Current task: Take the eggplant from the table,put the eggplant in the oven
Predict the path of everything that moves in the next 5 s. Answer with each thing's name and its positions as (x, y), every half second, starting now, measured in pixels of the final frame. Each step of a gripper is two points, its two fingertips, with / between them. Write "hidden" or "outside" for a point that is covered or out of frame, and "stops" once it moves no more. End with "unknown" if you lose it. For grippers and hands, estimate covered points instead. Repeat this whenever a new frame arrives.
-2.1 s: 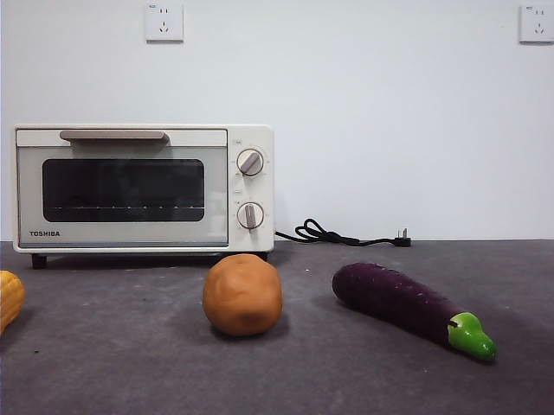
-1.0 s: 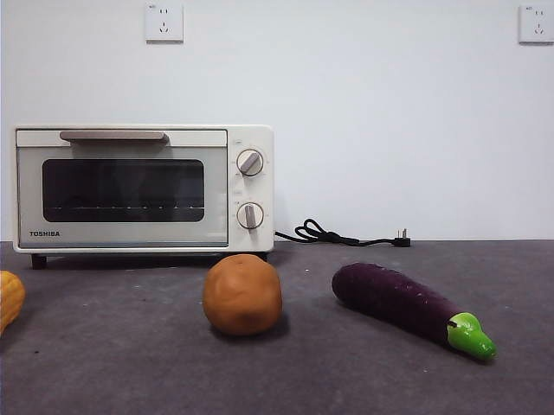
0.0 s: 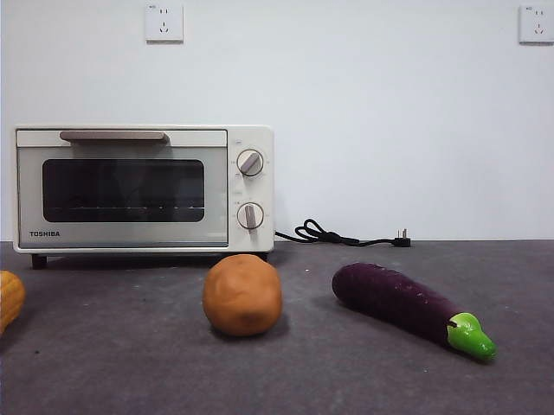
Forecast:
left gripper: outside outside outside outside outside outside (49, 56)/(51, 53) (77, 102)/(79, 100) (93, 113)/(96, 110) (102, 128)/(104, 125) (120, 137)/(122, 134)

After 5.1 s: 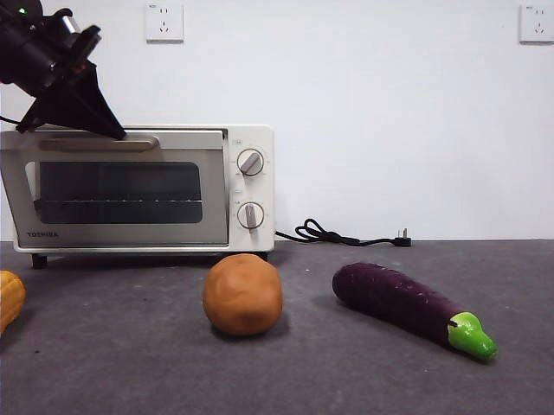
toaster oven door: (115, 189) (112, 192) (106, 208) (101, 240) (100, 255) stops
left gripper: (122, 138)/(125, 135) (141, 153)/(144, 149) (159, 104)/(162, 100) (143, 35)/(145, 32) outside outside outside outside outside outside outside
right gripper: outside outside outside outside outside outside outside outside outside (384, 126)/(467, 159) (372, 240)/(457, 253)

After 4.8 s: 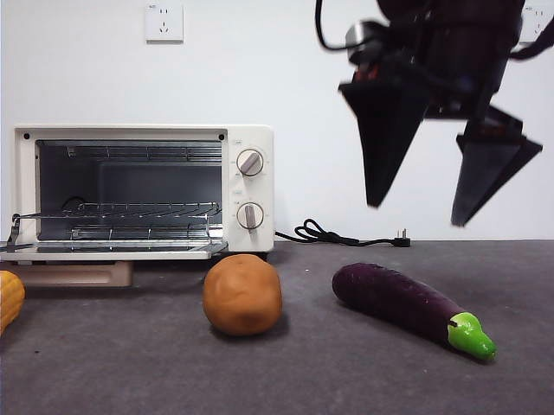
purple eggplant: (410, 309) (410, 309) (408, 310) (406, 311) (368, 144) (182, 80) (70, 124) (76, 157) (156, 176) (167, 185) (170, 198)
right gripper: (373, 207)/(457, 226) (372, 279)/(456, 285) (400, 306)/(452, 304) (421, 324)/(445, 317) (383, 148)/(416, 150) (178, 79)/(214, 114) (56, 111)/(75, 147) (59, 142)/(72, 169) (138, 168)/(150, 179) (140, 147)/(162, 177) (124, 143)/(154, 183)

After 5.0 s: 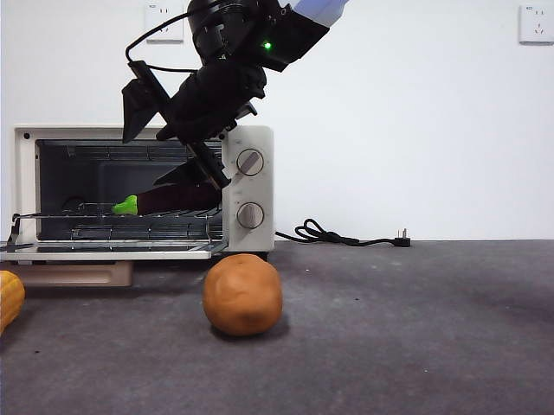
right gripper: (124, 143)/(154, 183) (110, 86)/(153, 123) (138, 14)/(192, 48) outside outside outside outside outside outside outside outside

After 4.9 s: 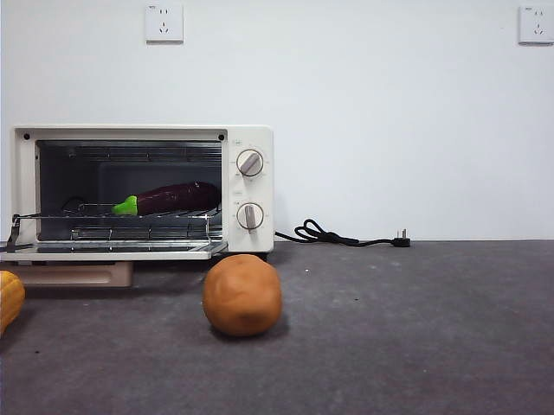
purple eggplant: (170, 199) (170, 199) (170, 199) (170, 199) (170, 199) (171, 198) (173, 188) (176, 186) (180, 188) (182, 192) (183, 195)
toaster oven door: (100, 255) (100, 255) (100, 255) (100, 255) (100, 255) (100, 252) (106, 212) (109, 200) (115, 188) (119, 188) (122, 188)
left gripper: outside outside outside outside outside outside outside (2, 190)/(2, 188) (13, 150)/(14, 147) (32, 116)/(32, 113) (43, 72)/(44, 69)

